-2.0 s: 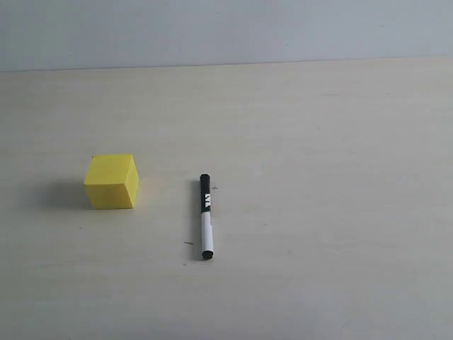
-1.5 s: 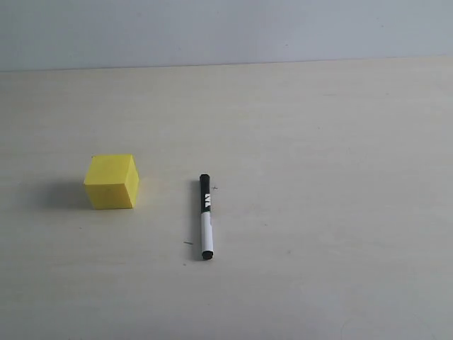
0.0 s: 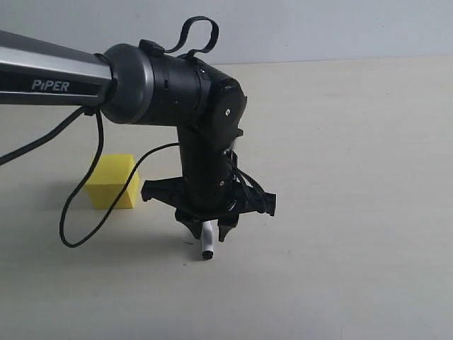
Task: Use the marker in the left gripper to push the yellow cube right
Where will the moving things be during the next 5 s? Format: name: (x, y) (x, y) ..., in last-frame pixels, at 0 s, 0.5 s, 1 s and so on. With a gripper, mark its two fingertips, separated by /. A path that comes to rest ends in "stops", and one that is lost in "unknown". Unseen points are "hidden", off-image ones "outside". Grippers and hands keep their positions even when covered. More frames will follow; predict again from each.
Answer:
black and white marker: (206, 216) (206, 216) (207, 189) (145, 148) (1, 147) (1, 147) (26, 175) (28, 178) (54, 186) (116, 178) (126, 178)
yellow cube: (112, 181) (112, 181) (112, 181) (112, 181) (112, 181) (112, 181) (112, 181) (112, 181) (168, 179) (185, 176) (204, 172)
robot's left gripper: (199, 235)/(224, 239) (198, 241)/(222, 244) (206, 235)/(220, 238) (127, 144)/(142, 153) outside outside outside (1, 174)/outside (25, 181)/(21, 193) (90, 173)/(86, 186) (62, 178)/(60, 191)

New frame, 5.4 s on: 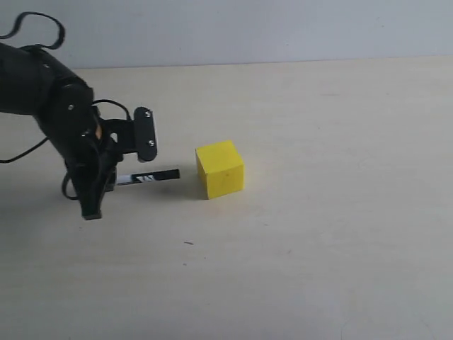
black and white marker: (133, 178) (159, 169) (181, 167) (168, 166) (176, 160) (192, 153) (207, 147) (224, 162) (230, 168) (234, 163) (258, 163)
yellow cube: (220, 169) (248, 164) (254, 163) (254, 163) (259, 163) (265, 163) (270, 164) (292, 163) (305, 163) (314, 163) (330, 163)
robot's left gripper: (110, 179)/(110, 191) (141, 167)/(140, 179) (164, 162)/(164, 174) (142, 166)/(141, 178) (176, 166)/(175, 178) (155, 165)/(155, 177) (184, 148)/(185, 160) (127, 161)/(128, 173) (192, 169)/(193, 181) (236, 170)/(236, 183) (226, 174)/(227, 186)

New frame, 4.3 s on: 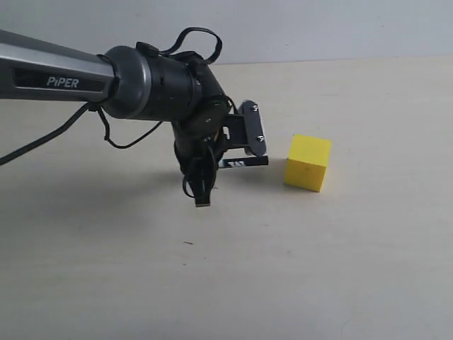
black and white marker: (224, 164) (248, 163) (269, 163) (250, 163) (214, 147) (163, 127) (188, 153) (203, 173) (205, 185) stops
yellow cube: (307, 162) (324, 163) (339, 164) stops
robot's left gripper: (199, 163)/(200, 175) (231, 175)/(231, 187) (248, 162)/(250, 174) (227, 166)/(231, 177) (191, 150)/(195, 162) (138, 138)/(147, 149) (186, 194)/(200, 195) (205, 188)/(219, 185) (202, 207)/(215, 206) (200, 213)/(213, 212) (201, 213)/(214, 212)

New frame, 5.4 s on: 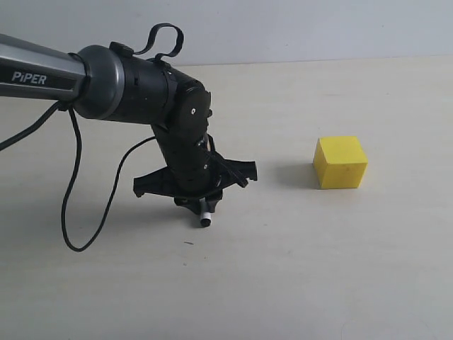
robot's left gripper: (202, 214)/(215, 213) (202, 215)/(215, 213) (196, 214)/(229, 210) (212, 142)/(245, 140) (193, 61)/(193, 61) (73, 42)/(74, 42) (64, 39)/(65, 39) outside outside stops

